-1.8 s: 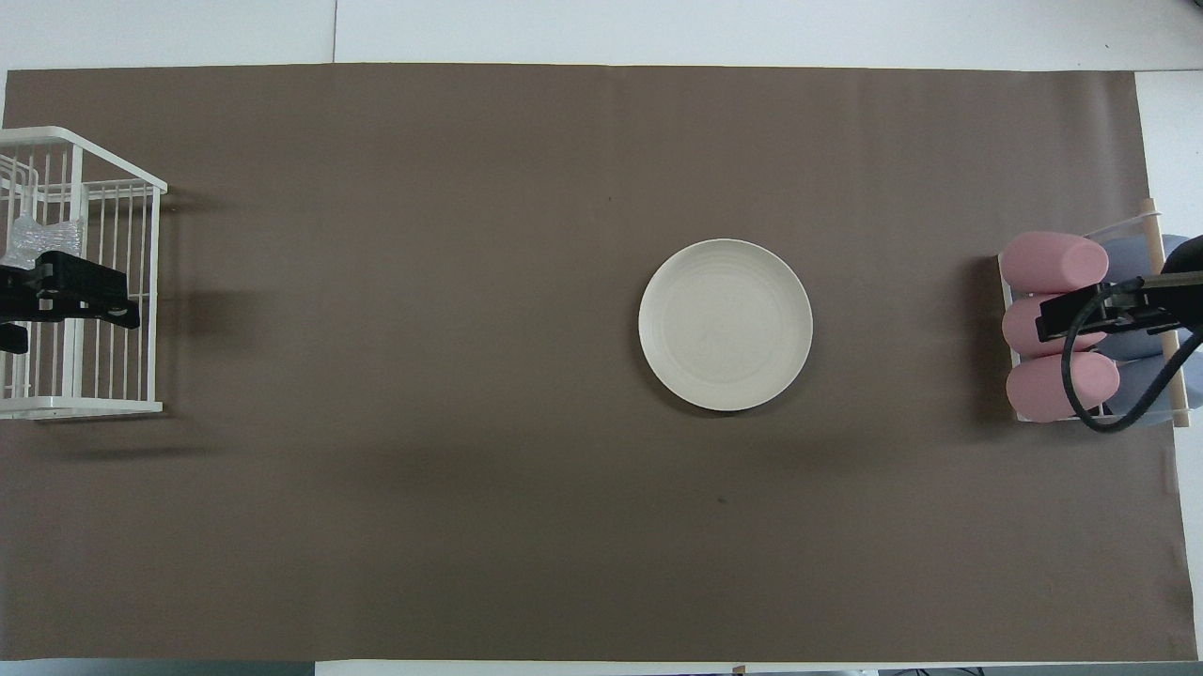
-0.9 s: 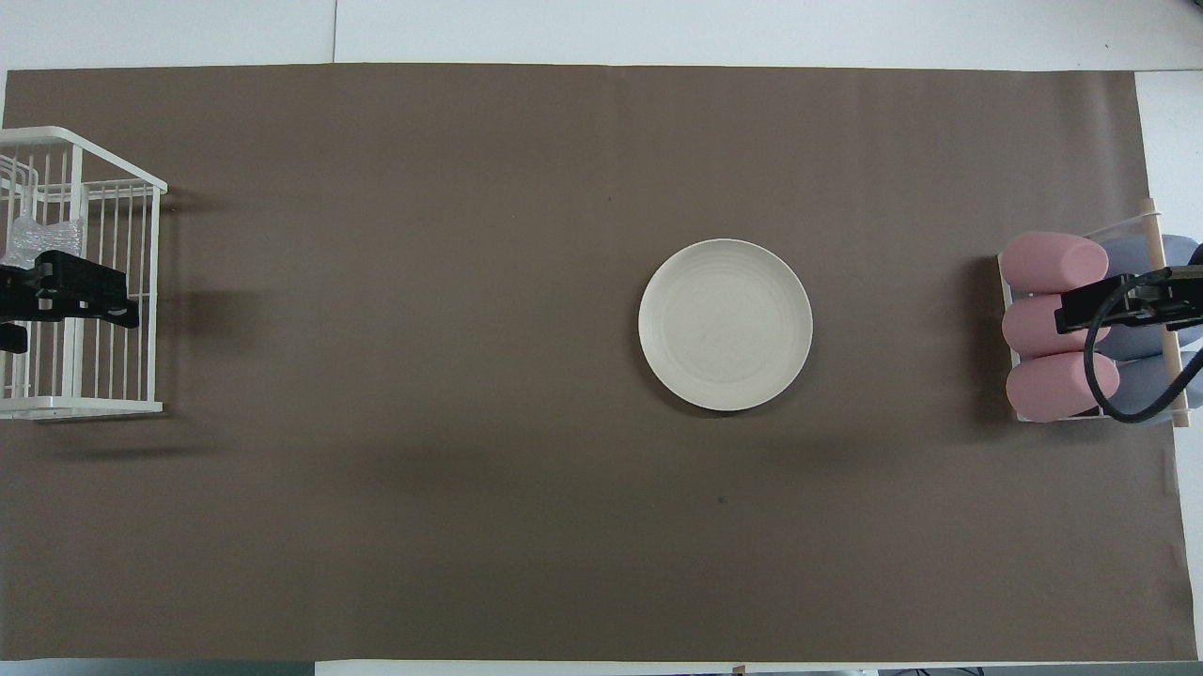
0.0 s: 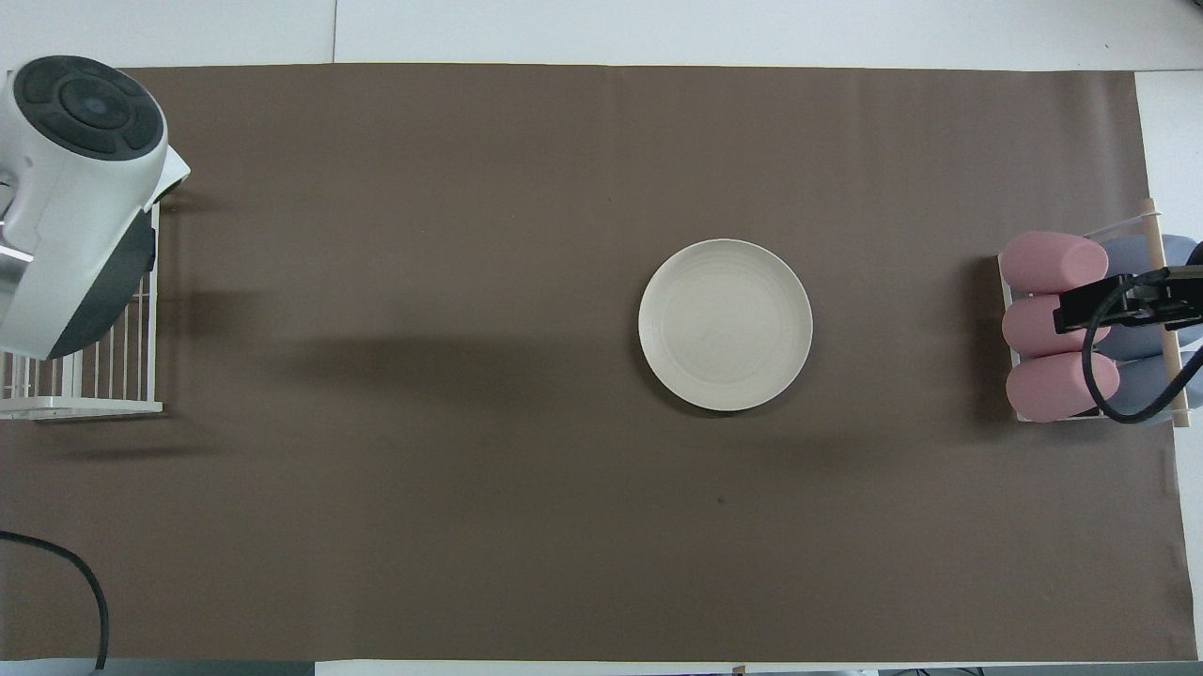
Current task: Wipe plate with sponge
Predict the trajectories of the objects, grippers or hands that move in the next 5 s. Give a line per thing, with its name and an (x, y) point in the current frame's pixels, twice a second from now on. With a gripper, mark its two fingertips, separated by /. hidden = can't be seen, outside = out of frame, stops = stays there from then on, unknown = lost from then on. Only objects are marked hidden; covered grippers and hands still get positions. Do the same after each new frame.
silver mesh sponge: hidden hidden hidden hidden hidden (41, 280) (111, 295) (271, 301) (425, 319) (529, 384) (573, 415)
robot's left gripper: (98, 268)/outside (111, 249)/(9, 236) (98, 243)/outside (69, 236)/(22, 230) (50, 229)/(44, 229) (21, 223)/(14, 223) (116, 267)/(111, 269) (216, 239)/(215, 242) (409, 280)/(409, 284) (499, 347)/(499, 350) (545, 379)/(545, 380)
robot's right gripper: (1167, 315)/(1063, 319) (1166, 315)/(1063, 319) (1154, 314)/(1050, 320) (1145, 314)/(1041, 320) (1145, 314)/(1041, 320) (1144, 314)/(1041, 319) (1143, 318)/(1038, 315) (1130, 320)/(1025, 301) (1008, 335)/(917, 283) (869, 383)/(818, 288) (759, 432)/(714, 332)

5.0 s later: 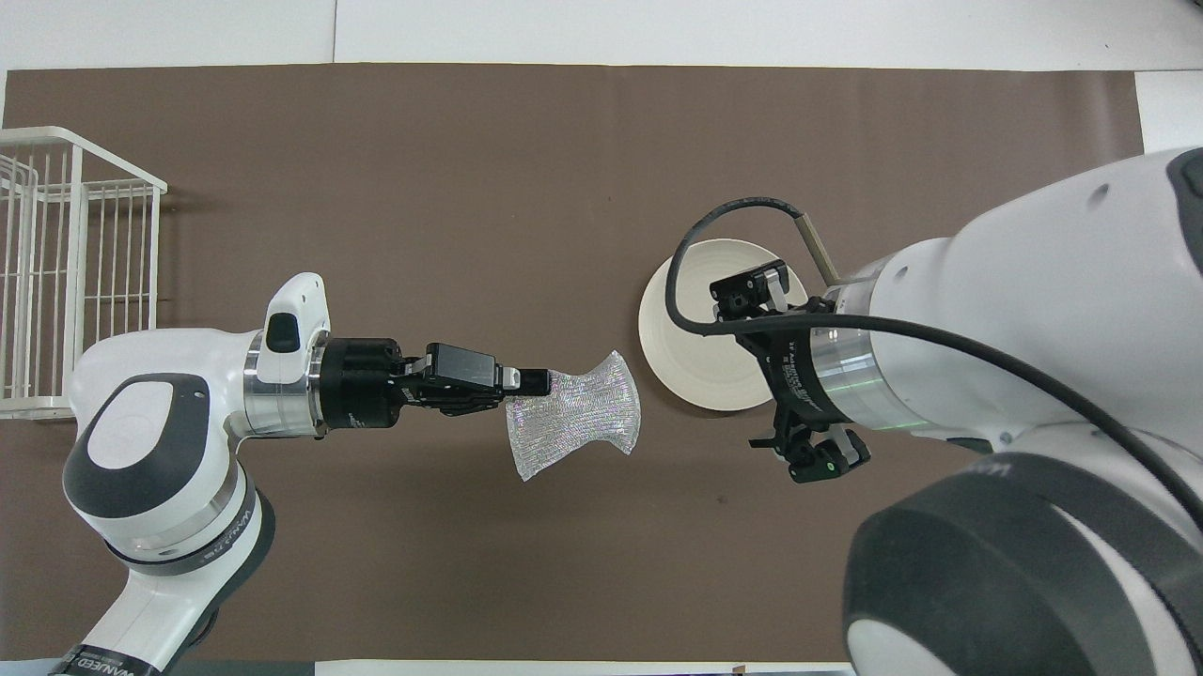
silver mesh sponge: (573, 415) (575, 415) (575, 415) (575, 415) (575, 415) (575, 415) (552, 415) (549, 415) (549, 415) (541, 416) (538, 416)
robot's right gripper: (760, 432)/(715, 332) (651, 462)/(627, 357) (613, 479)/(595, 377) (601, 501)/(582, 403) (594, 474)/(579, 374) (592, 465)/(578, 366) (594, 450)/(583, 353) (592, 448)/(581, 351) (589, 448)/(577, 353) (578, 427)/(572, 378) (574, 408)/(572, 396)

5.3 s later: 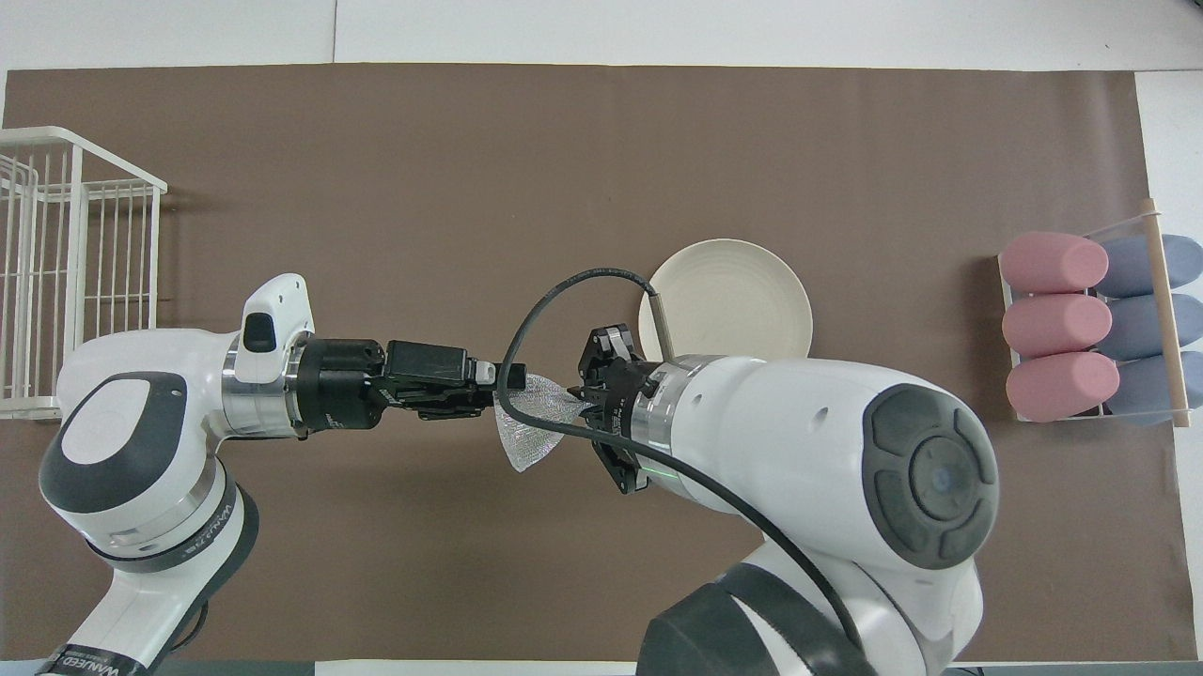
silver mesh sponge: (541, 415) (634, 359) (660, 349) (674, 353) (693, 341) (715, 334) (679, 348) (711, 337) (709, 338) (690, 339) (671, 337)
robot's left gripper: (522, 374)/(525, 390) (506, 366)/(515, 397) (518, 346)/(519, 379) (516, 313)/(504, 348) (503, 308)/(482, 342) (512, 340)/(480, 367) (481, 363)/(441, 382) (463, 377)/(416, 389) (455, 374)/(406, 385) (436, 362)/(389, 380) (436, 362)/(389, 380)
robot's right gripper: (582, 403)/(580, 392) (665, 346)/(662, 337) (689, 331)/(685, 324) (700, 335)/(696, 329) (720, 320)/(716, 314) (737, 313)/(733, 307) (698, 332)/(694, 326) (733, 315)/(729, 310) (737, 314)/(733, 309) (691, 336)/(687, 330) (694, 327)/(690, 321)

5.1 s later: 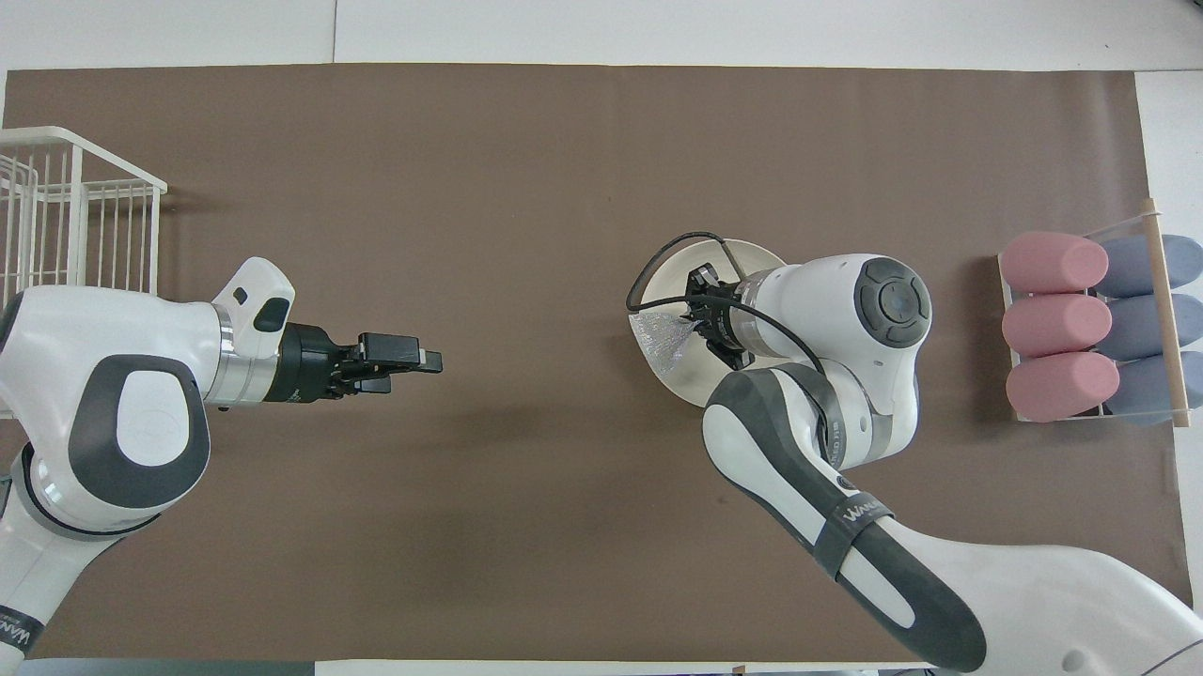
silver mesh sponge: (665, 336) (645, 344) (646, 387) (613, 403) (603, 407) (604, 408) (607, 411) (617, 406) (606, 404) (566, 418) (505, 423)
robot's left gripper: (436, 361)/(389, 381) (461, 350)/(426, 379) (484, 358)/(468, 384) (537, 367)/(525, 388) (580, 387)/(562, 402) (594, 393)/(588, 398) (597, 399)/(596, 400) (593, 396)/(592, 396) (581, 403)/(579, 404) (548, 411)/(546, 412) (492, 415)/(489, 416)
robot's right gripper: (690, 322)/(687, 315) (681, 325)/(677, 317) (689, 367)/(685, 357) (652, 390)/(649, 380) (649, 393)/(646, 382) (649, 393)/(646, 382) (651, 393)/(647, 379) (734, 400)/(691, 327) (900, 404)/(813, 351) (975, 342)/(883, 324) (1091, 309)/(994, 311)

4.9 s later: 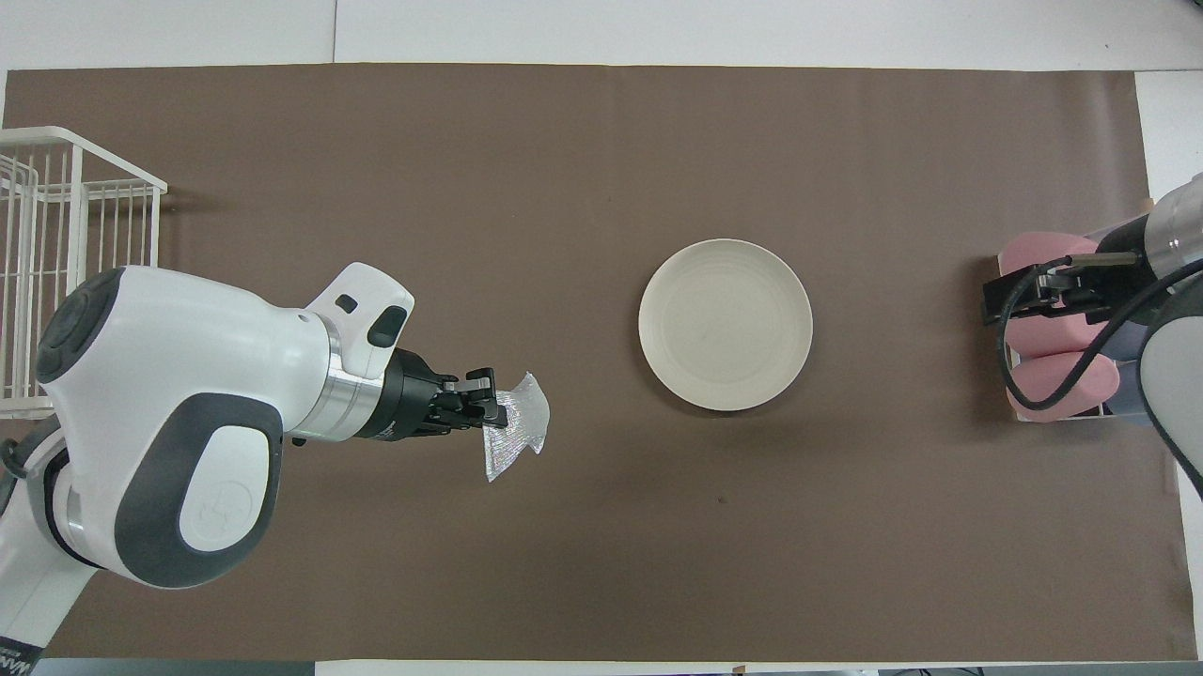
silver mesh sponge: (515, 422) (441, 439) (398, 456) hidden (141, 393) (45, 296) hidden hidden hidden (50, 277) (48, 277)
robot's left gripper: (504, 416)/(501, 417) (441, 425)/(438, 426) (356, 440)/(352, 441) (249, 427)/(244, 427) (160, 376)/(155, 376) (87, 298)/(83, 297) (55, 241)/(51, 240) (66, 255)/(61, 255) (63, 263)/(58, 263) (72, 268)/(61, 268) (104, 265)/(23, 269)
robot's right gripper: (1084, 311)/(987, 312) (1113, 295)/(1016, 297) (1134, 284)/(1036, 285) (1142, 279)/(1043, 279) (1144, 277)/(1045, 277) (1142, 277)/(1043, 277) (1142, 276)/(1043, 277) (1135, 275)/(1036, 277) (1145, 275)/(1045, 275) stops

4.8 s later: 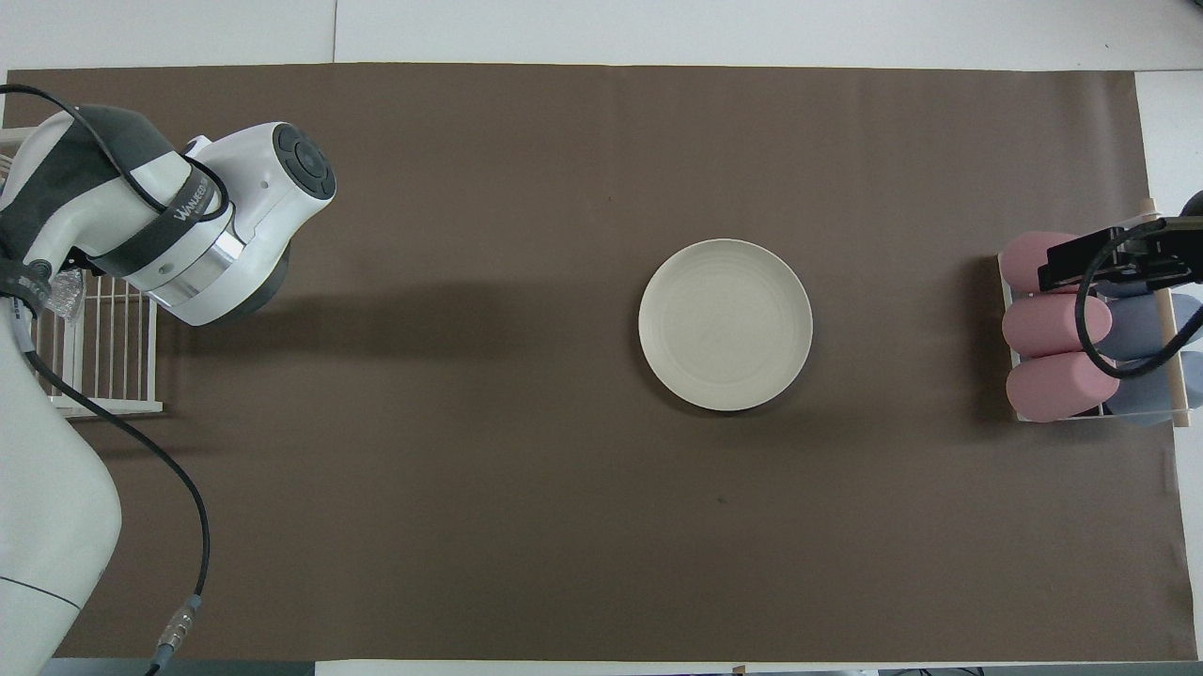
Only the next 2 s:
robot's left gripper: (86, 267)/(38, 269) (108, 259)/(16, 264) (91, 242)/outside (59, 292)/outside (72, 364)/outside

